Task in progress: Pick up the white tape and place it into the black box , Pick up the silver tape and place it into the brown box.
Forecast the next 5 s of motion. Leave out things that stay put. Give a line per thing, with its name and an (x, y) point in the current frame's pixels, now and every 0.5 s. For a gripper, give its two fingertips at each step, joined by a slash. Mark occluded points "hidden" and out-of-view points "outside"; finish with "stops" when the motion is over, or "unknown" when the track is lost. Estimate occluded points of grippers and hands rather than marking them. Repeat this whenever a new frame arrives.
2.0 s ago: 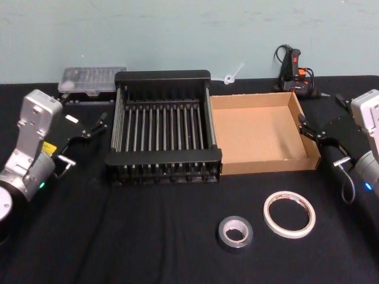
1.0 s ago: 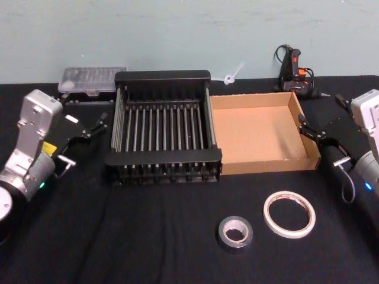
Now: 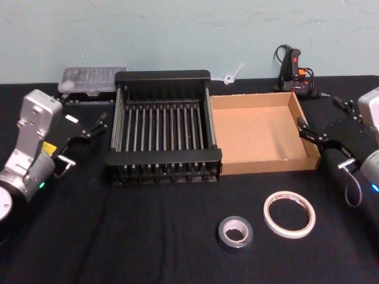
robot's right gripper: (299, 118)/(333, 100) (298, 127)/(331, 107) (295, 147)/(326, 126) (286, 167)/(316, 146) (282, 183)/(310, 164) (282, 192)/(309, 174) (280, 200)/(307, 182) stops

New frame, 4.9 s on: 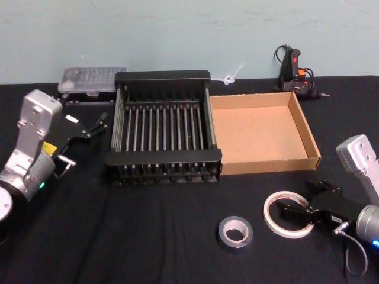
white tape roll: (289, 215) (289, 215) (289, 215) (288, 214) (285, 211) (283, 209) (283, 197) (281, 171) (268, 146) (249, 126) (222, 119)
robot's right gripper: (281, 201)/(307, 184) (281, 201)/(307, 184) (283, 199)/(304, 185) (290, 195)/(299, 189) (294, 194)/(297, 192) (293, 193)/(297, 191) (294, 181)/(297, 179) (295, 152)/(299, 150) (284, 127)/(287, 125) (259, 109)/(262, 107) (230, 100)/(232, 97)

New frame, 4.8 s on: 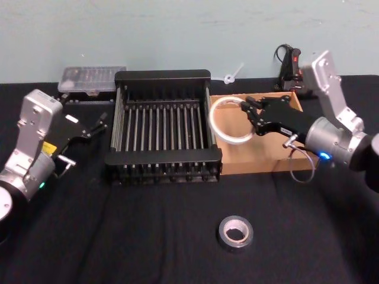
white tape roll: (233, 120) (206, 117) (185, 116) (184, 125) (182, 134) (181, 139) stops
robot's right gripper: (241, 103)/(244, 100) (213, 97)/(216, 95) (189, 97)/(192, 94) (186, 97)/(189, 94) (184, 98)/(190, 92) (178, 103)/(194, 87) (179, 105)/(200, 83) (197, 105)/(220, 83) (230, 125)/(253, 101) (239, 154)/(262, 129) (237, 183)/(259, 158)

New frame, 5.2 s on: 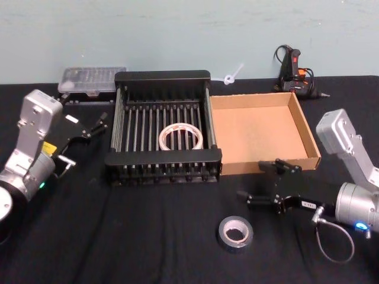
robot's right gripper: (237, 192)/(258, 166) (234, 214)/(253, 186) (235, 224)/(254, 196) (235, 227)/(253, 201) (231, 226)/(249, 199) (231, 227)/(249, 200) (231, 228)/(248, 202) (231, 228)/(249, 202) (233, 224)/(245, 205) (238, 217)/(243, 211) (239, 217)/(243, 212)

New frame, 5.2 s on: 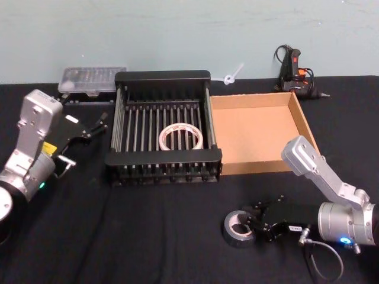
silver tape roll: (240, 229) (249, 199) (259, 157) (261, 138) (262, 133) (264, 141) stops
robot's right gripper: (239, 217)/(243, 212) (251, 187)/(255, 183) (264, 142)/(269, 139) (266, 124)/(271, 121) (266, 121)/(271, 118) (263, 122)/(272, 117) (256, 126)/(277, 114) (260, 120)/(288, 105) (286, 112)/(320, 101) (293, 119)/(328, 110) (292, 119)/(327, 110)

